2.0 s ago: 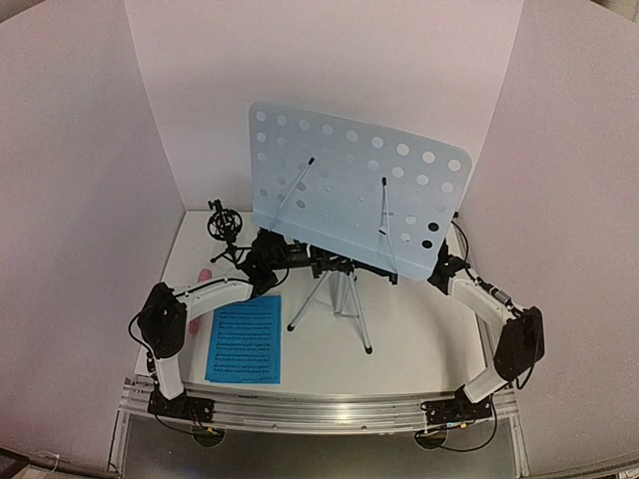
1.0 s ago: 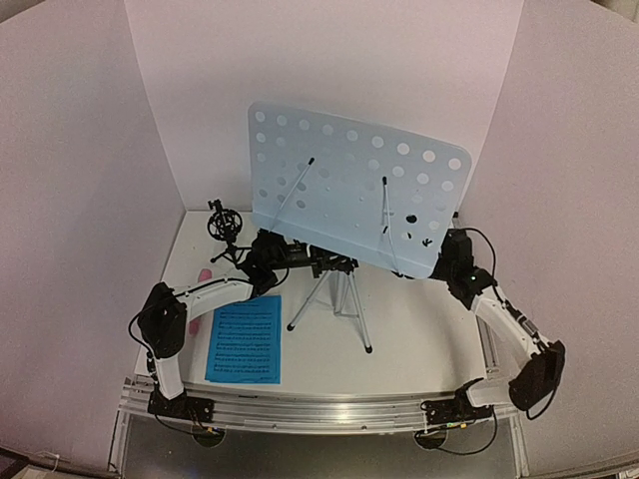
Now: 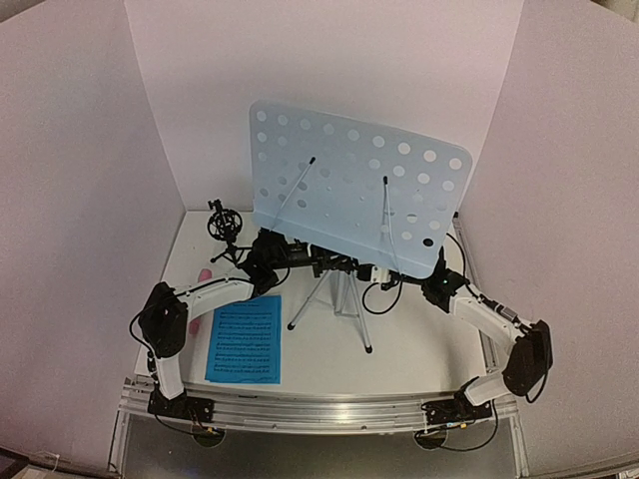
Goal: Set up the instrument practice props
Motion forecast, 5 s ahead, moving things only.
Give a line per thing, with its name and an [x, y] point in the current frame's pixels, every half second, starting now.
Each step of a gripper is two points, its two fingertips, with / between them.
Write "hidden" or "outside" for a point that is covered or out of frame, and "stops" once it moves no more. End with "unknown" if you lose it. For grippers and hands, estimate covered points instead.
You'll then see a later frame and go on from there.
light blue music stand: [354, 204] [354, 203] [353, 203] [349, 201] [350, 200] [362, 195] [358, 187] [349, 178] [347, 173] [345, 167] [343, 158]
left gripper: [353, 267]/[352, 258] [353, 267]/[352, 258] [351, 267]/[350, 258] [348, 265]/[347, 256] [350, 264]/[349, 254] [358, 256]/[356, 247] [357, 246]/[352, 237] [352, 235]/[344, 227] [349, 225]/[341, 218] [348, 215]/[338, 210] [349, 207]/[338, 202]
right gripper: [347, 269]/[351, 253] [347, 268]/[351, 253] [352, 262]/[354, 249] [353, 264]/[355, 249] [350, 279]/[351, 273] [368, 270]/[369, 266] [371, 266]/[372, 262] [369, 260]/[370, 257] [365, 249]/[366, 245] [361, 240]/[362, 236] [360, 234]/[360, 231]

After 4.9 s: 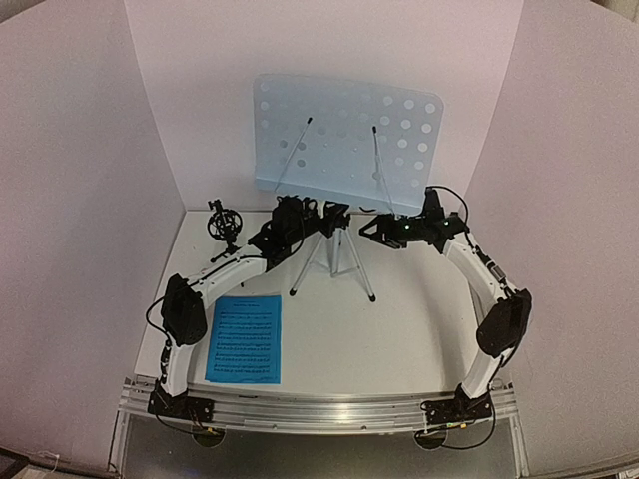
left gripper: [349, 207]/[338, 202] [349, 207]/[338, 202] [348, 206]/[336, 201] [347, 206]/[334, 202] [347, 208]/[333, 203] [350, 212]/[327, 200] [341, 234]/[318, 210] [300, 273]/[283, 244] [248, 317]/[243, 290] [219, 348]/[216, 320] [222, 356]/[220, 331]
right gripper: [359, 234]/[359, 231] [360, 234]/[360, 231] [367, 242]/[368, 239] [380, 242]/[381, 239] [380, 243]/[381, 240] [378, 245]/[379, 241] [374, 251]/[375, 248] [360, 281]/[361, 277] [310, 322]/[311, 319] [267, 331]/[268, 327] [263, 331]/[265, 326]

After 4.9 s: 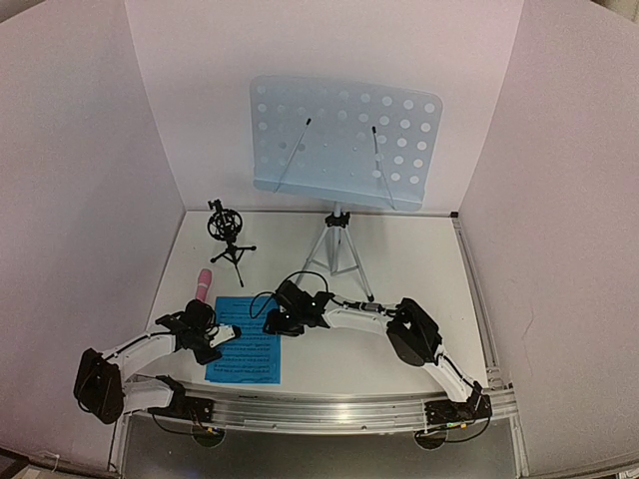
blue music sheet with title: [245, 338] [245, 338] [246, 338] [246, 337] [244, 335] [244, 328] [244, 304] [251, 282] [260, 274] [261, 262] [257, 254]
left gripper: [222, 355]/[220, 330] [222, 359]/[221, 336] [224, 359]/[222, 336] [224, 359]/[222, 336] [225, 357]/[222, 333] [234, 340]/[225, 312] [226, 312]/[207, 290] [232, 298]/[211, 279] [248, 288]/[233, 268] [246, 276]/[240, 266] [240, 269]/[238, 265]
right gripper: [263, 331]/[265, 326] [264, 329]/[266, 321] [263, 330]/[265, 321] [263, 329]/[265, 324] [265, 324]/[266, 321] [264, 319]/[264, 316] [262, 300]/[263, 297] [272, 283]/[273, 280] [288, 279]/[289, 276] [291, 274]/[293, 271] [294, 270]/[301, 257]

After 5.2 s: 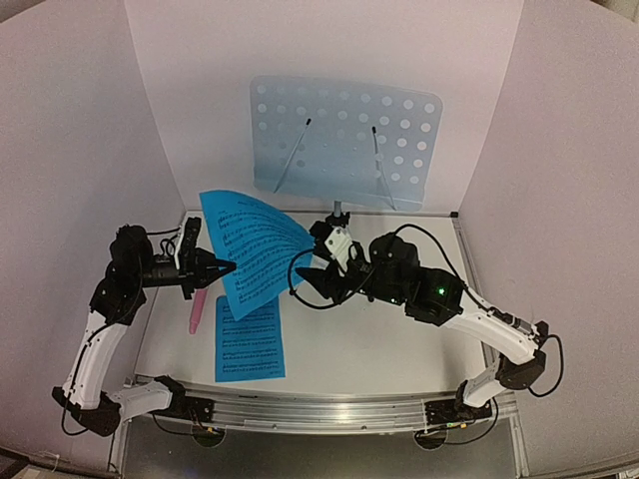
blue music sheet with title: [255, 252] [265, 255] [265, 232] [262, 206] [252, 192] [243, 177] [222, 181] [202, 188] [198, 183] [197, 176] [206, 171]
left gripper: [237, 267]/[235, 263] [236, 277]/[235, 273] [235, 255]/[234, 252] [230, 228]/[229, 225] [223, 213]/[222, 210] [216, 198]/[215, 195] [210, 193]/[209, 189] [206, 192]/[204, 189] [202, 197]/[199, 194] [196, 202]/[193, 199] [186, 196]/[183, 192]
right gripper: [295, 270]/[307, 249] [296, 256]/[316, 235] [298, 233]/[321, 218] [292, 206]/[317, 196] [285, 182]/[308, 177] [278, 159]/[300, 157] [282, 149]/[304, 150] [287, 148]/[310, 150] [283, 155]/[302, 157] [285, 157]/[297, 159] [286, 158]/[291, 159]

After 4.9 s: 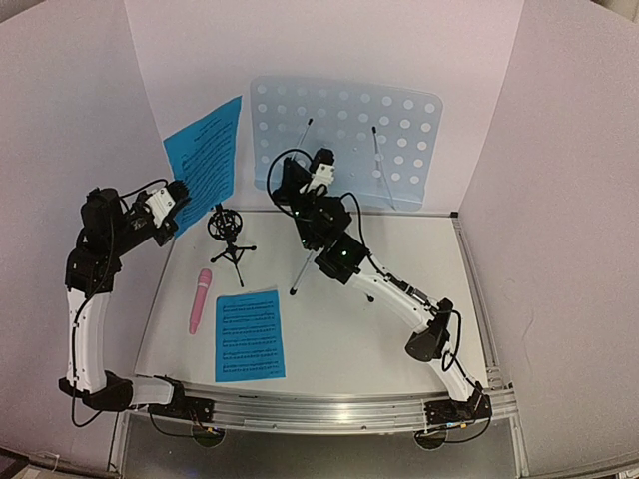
blue music sheet with title: [201, 169] [222, 179] [238, 177] [240, 181] [223, 177] [201, 174] [190, 185] [198, 197] [171, 197] [166, 197] [169, 165]
left gripper: [191, 199]/[188, 196] [175, 188]/[172, 184] [197, 179]/[194, 176] [210, 172]/[208, 168] [203, 165]/[201, 161] [177, 169]/[175, 166] [159, 179]/[156, 176] [161, 198]/[159, 195] [146, 204]/[144, 201] [153, 200]/[151, 197] [167, 172]/[165, 168]
right gripper: [287, 158]/[292, 159] [286, 160]/[291, 160] [286, 162]/[291, 162] [286, 163]/[291, 163] [280, 161]/[285, 161] [278, 162]/[283, 162] [278, 163]/[283, 163] [277, 163]/[282, 163] [277, 163]/[281, 163] [276, 163]/[281, 163] [269, 165]/[274, 165]

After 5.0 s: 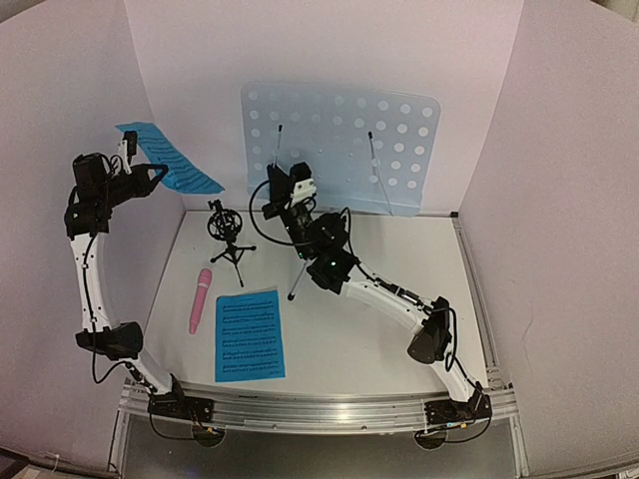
blue music sheet with title: [170, 163] [166, 137] [170, 138] [173, 141] [187, 142] [202, 146] [213, 153] [224, 146] [234, 138] [245, 135] [254, 137]
left gripper: [168, 170]/[166, 166] [160, 158]/[158, 155] [159, 160]/[157, 157] [159, 165]/[157, 161] [170, 167]/[168, 163] [190, 176]/[189, 173] [199, 189]/[197, 186] [206, 178]/[203, 174] [211, 165]/[209, 161] [218, 158]/[216, 154] [225, 157]/[223, 153]

